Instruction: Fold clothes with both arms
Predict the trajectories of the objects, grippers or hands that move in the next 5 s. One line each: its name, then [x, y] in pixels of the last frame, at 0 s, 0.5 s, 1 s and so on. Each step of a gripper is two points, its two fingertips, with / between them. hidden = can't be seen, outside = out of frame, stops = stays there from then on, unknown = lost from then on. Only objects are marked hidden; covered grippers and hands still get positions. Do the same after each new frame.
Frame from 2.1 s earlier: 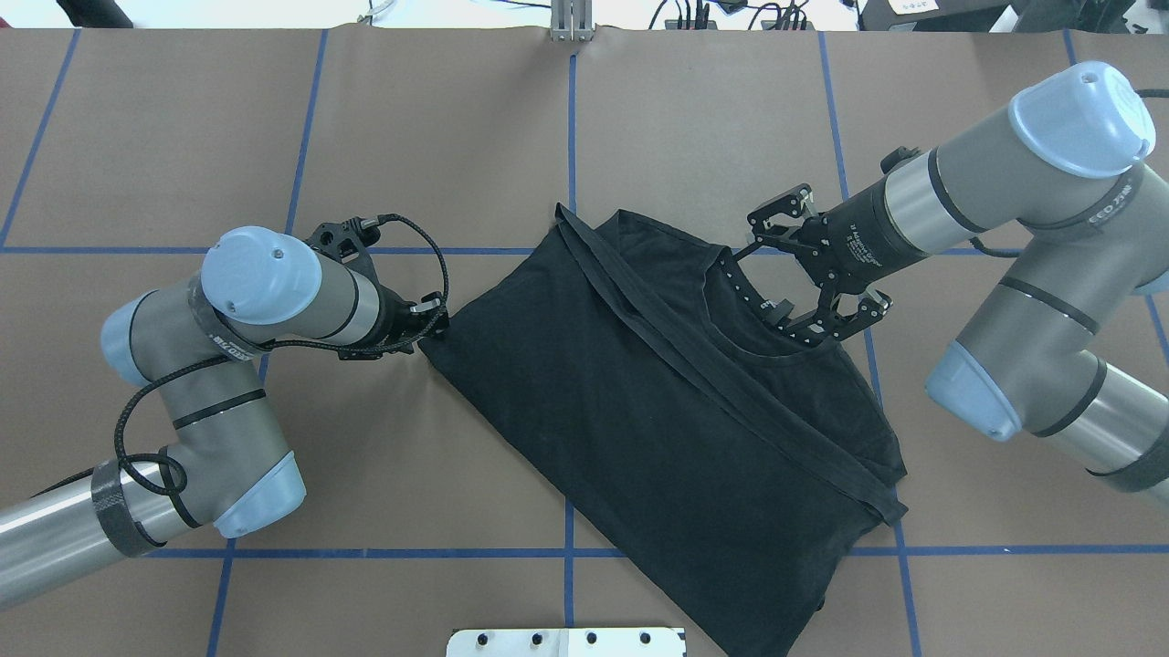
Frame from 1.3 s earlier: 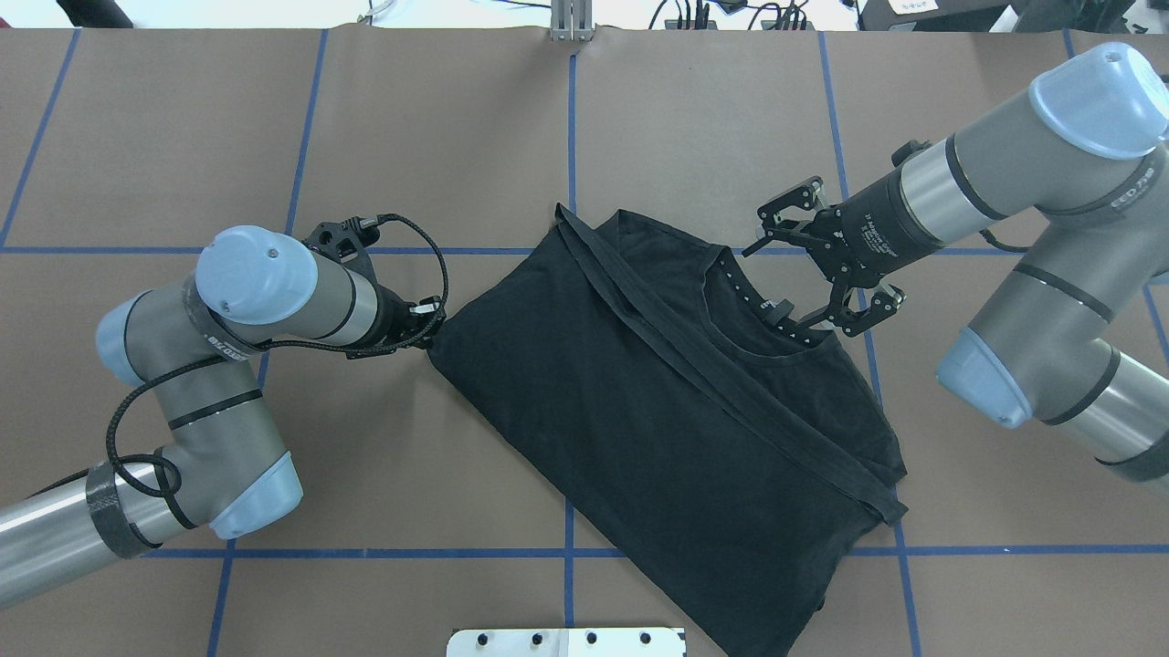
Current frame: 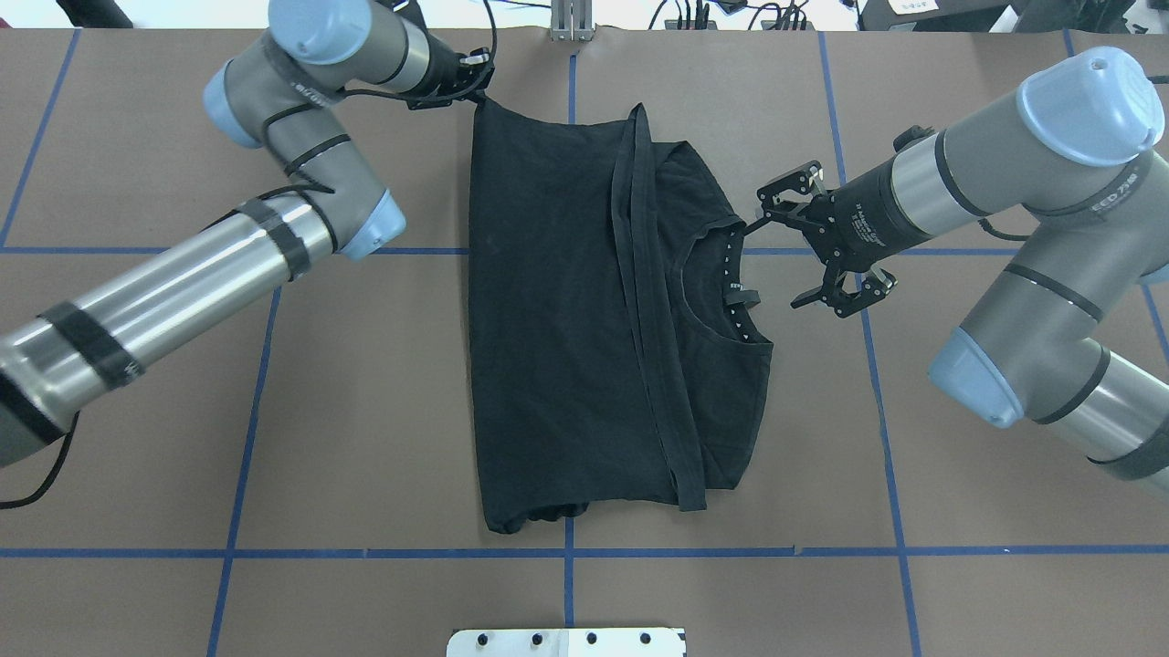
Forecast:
black t-shirt: [603, 314] [591, 293] [590, 292] [590, 294] [590, 294] [590, 294] [590, 294] [590, 294] [590, 294] [599, 305] [601, 307]
robot's left gripper: [479, 98]/[480, 97] [486, 70]/[487, 70] [455, 62]/[488, 48] [396, 91]/[441, 71] [367, 112]/[412, 92] stops
robot's right gripper: [748, 235]/[793, 301] [737, 213]/[779, 279] [683, 236]/[724, 297] [636, 366]/[696, 396] [633, 449]/[690, 445] [627, 459]/[673, 445] [631, 463]/[661, 452] [648, 461]/[651, 460] [663, 445]/[663, 445] [718, 474]/[719, 474] [723, 456]/[726, 455]

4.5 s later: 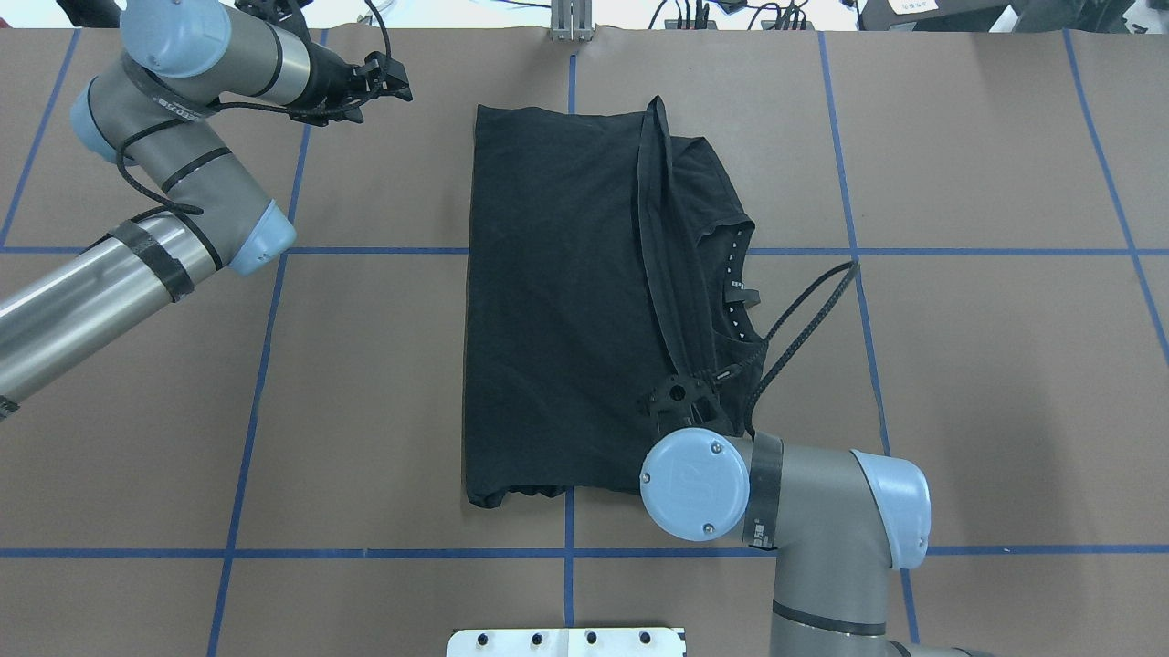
robot's left gripper: [364, 116]/[409, 96] [364, 116]/[409, 97] [364, 117]/[409, 97] [365, 116]/[410, 97] [365, 116]/[410, 96] [364, 117]/[409, 97] [364, 116]/[409, 96] [366, 115]/[411, 94] [367, 112]/[412, 92] [369, 111]/[413, 90] [369, 159]/[411, 133]
robot's right gripper: [718, 475]/[719, 475] [723, 455]/[726, 455] [681, 434]/[728, 437] [682, 416]/[731, 450] [704, 415]/[747, 458] [700, 415]/[745, 468] [699, 422]/[741, 473] [701, 429]/[739, 476] [712, 443]/[728, 463] [714, 452]/[715, 454] [721, 452]/[722, 454]

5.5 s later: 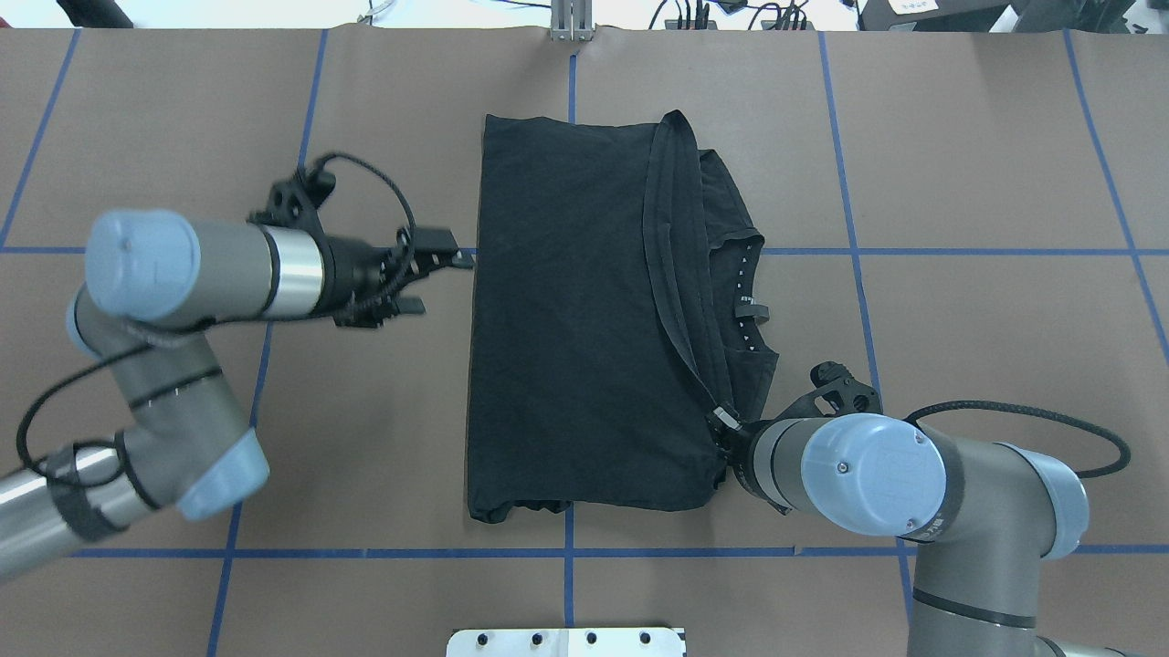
black t-shirt: [606, 314] [606, 314] [606, 314] [606, 314] [606, 314] [606, 314] [606, 314] [606, 314] [606, 324] [606, 339] [611, 384]
robot's left gripper: [426, 302]/[471, 263] [455, 445]/[497, 407] [442, 495]/[489, 456] [449, 506]/[491, 472] [465, 503]/[500, 475] [468, 501]/[499, 476] [465, 502]/[495, 478] [468, 500]/[491, 481] [481, 494]/[481, 493] [470, 520]/[470, 520] [460, 535]/[461, 534]
robot's right gripper: [726, 453]/[728, 455] [726, 453]/[728, 454] [727, 453]/[728, 455] [727, 454]/[728, 455] [727, 454]/[728, 455] [726, 454]/[728, 455] [726, 454]/[728, 455] [726, 454]/[728, 455] [728, 454]/[730, 456] [736, 467]/[738, 469] [737, 520]/[739, 522]

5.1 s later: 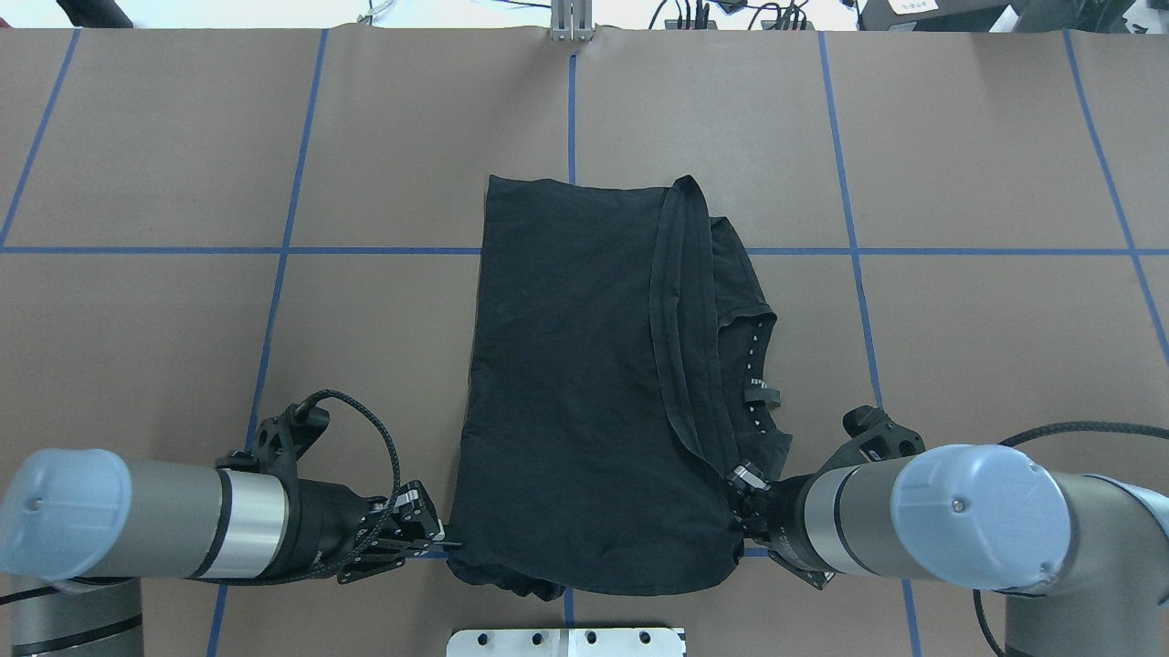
black t-shirt: [612, 391] [619, 350] [626, 310] [625, 282] stops
robot's left gripper: [459, 533]/[459, 533] [460, 395]/[460, 395] [474, 269]/[475, 268] [483, 201]/[491, 194] [441, 130]/[476, 97] [409, 127]/[457, 87] [321, 104]/[376, 78] [241, 90]/[298, 71] [221, 100]/[278, 82] [214, 105]/[270, 87] [205, 108]/[261, 91]
robot's right gripper: [738, 521]/[739, 523] [755, 413]/[756, 415] [750, 293]/[751, 295] [711, 202]/[713, 206] [703, 108]/[726, 144] [679, 117]/[717, 171] [611, 239]/[623, 251] [580, 281]/[580, 281] [558, 218]/[558, 218] [564, 136]/[564, 136] [594, 120]/[594, 120]

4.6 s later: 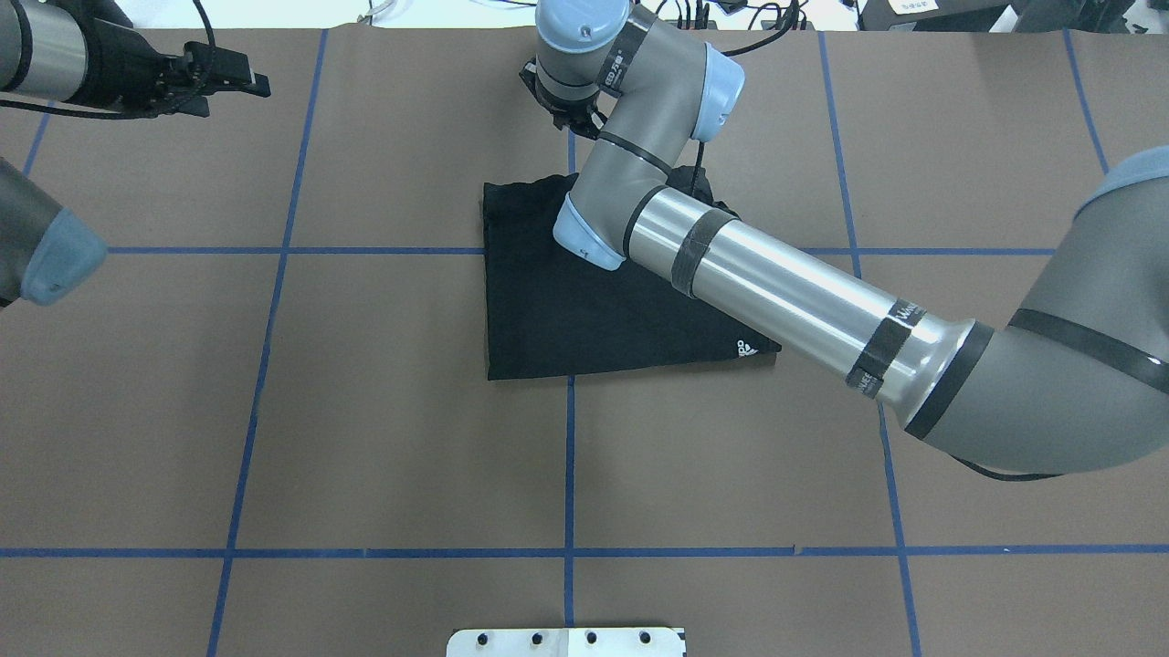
robot's left gripper: [211, 107]/[267, 89] [199, 111]/[256, 96] [134, 121]/[193, 121] [9, 114]/[72, 141] outside outside outside outside outside outside outside
robot's right gripper: [564, 124]/[564, 124] [627, 126]/[627, 126] [833, 147]/[848, 156] [1059, 172]/[1120, 186] outside outside outside outside outside outside outside

